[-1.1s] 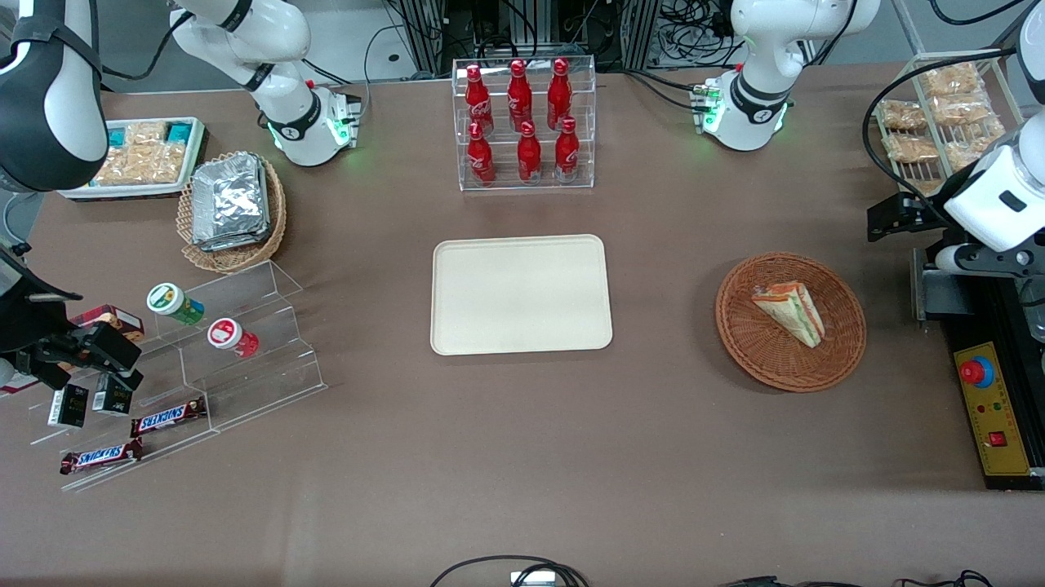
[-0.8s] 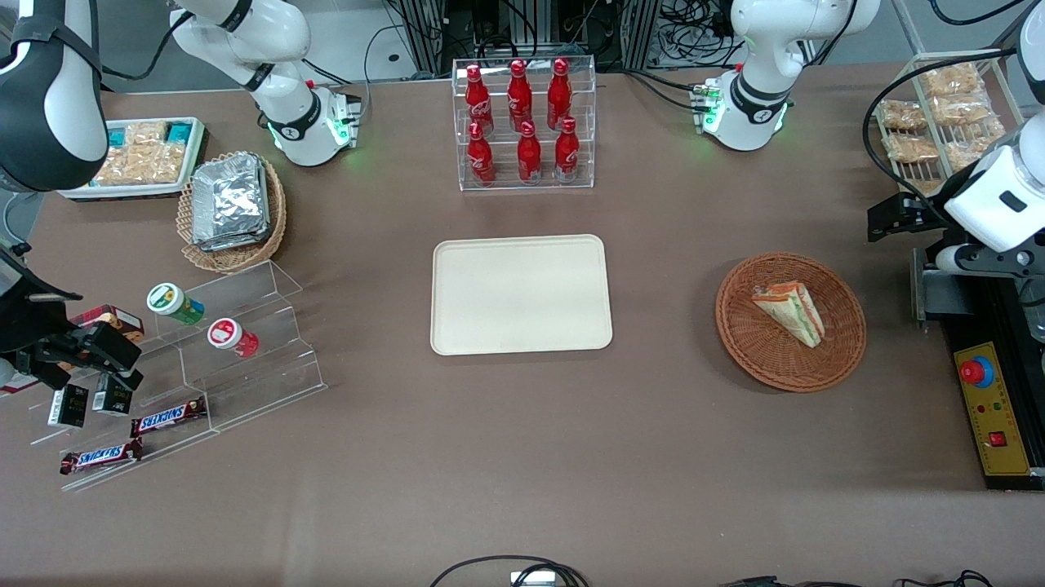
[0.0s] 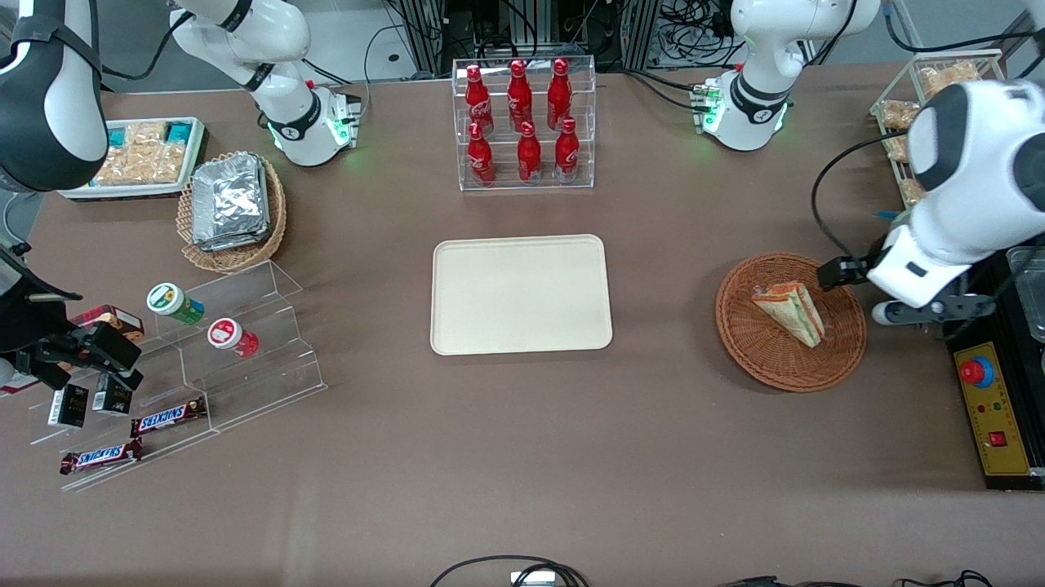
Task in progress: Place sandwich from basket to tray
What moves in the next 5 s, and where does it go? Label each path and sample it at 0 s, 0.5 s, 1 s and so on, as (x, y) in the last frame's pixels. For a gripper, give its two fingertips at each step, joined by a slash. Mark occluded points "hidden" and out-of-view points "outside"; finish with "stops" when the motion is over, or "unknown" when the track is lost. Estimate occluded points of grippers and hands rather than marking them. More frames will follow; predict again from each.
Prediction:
wrapped triangular sandwich: (792, 311) (792, 311) (792, 311) (792, 311) (792, 311) (796, 312) (806, 311) (772, 308) (690, 305) (620, 300) (582, 292)
gripper: (827, 286)/(885, 280) (797, 292)/(844, 278) (790, 298)/(831, 280) (778, 307)/(813, 286) (776, 308)/(801, 291) (783, 306)/(794, 298) (816, 297)/(824, 292) (763, 294)/(773, 290) (677, 283)/(687, 282) (609, 273)/(619, 274) (573, 267)/(582, 268)

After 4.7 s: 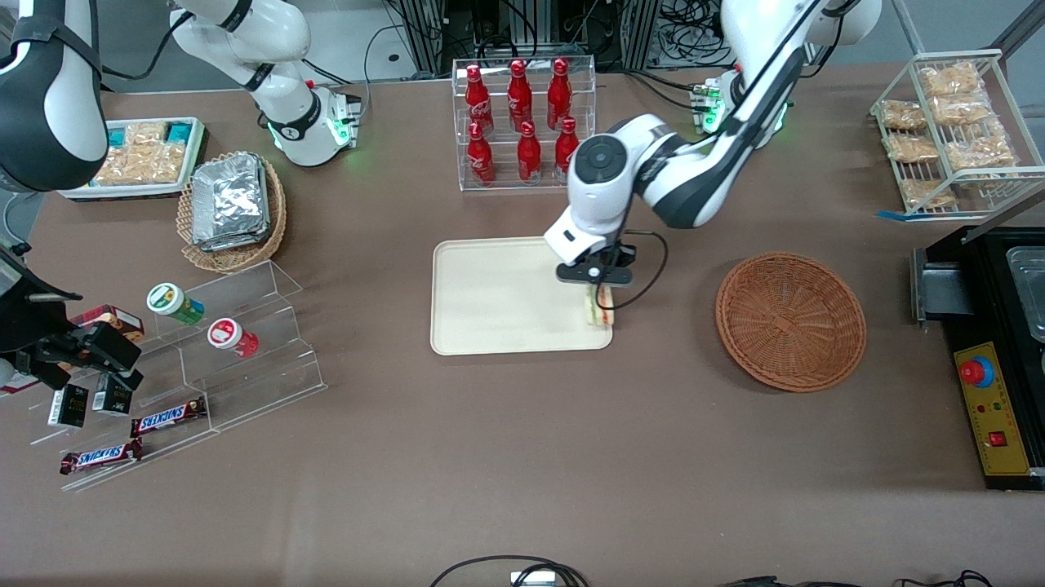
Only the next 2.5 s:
wrapped triangular sandwich: (599, 298) (574, 289) (570, 284) stops
gripper: (594, 272)/(603, 272) (569, 265)/(577, 267) (562, 263)/(572, 265) (554, 275)/(594, 278) (582, 307)/(630, 302) (660, 326)/(711, 309)

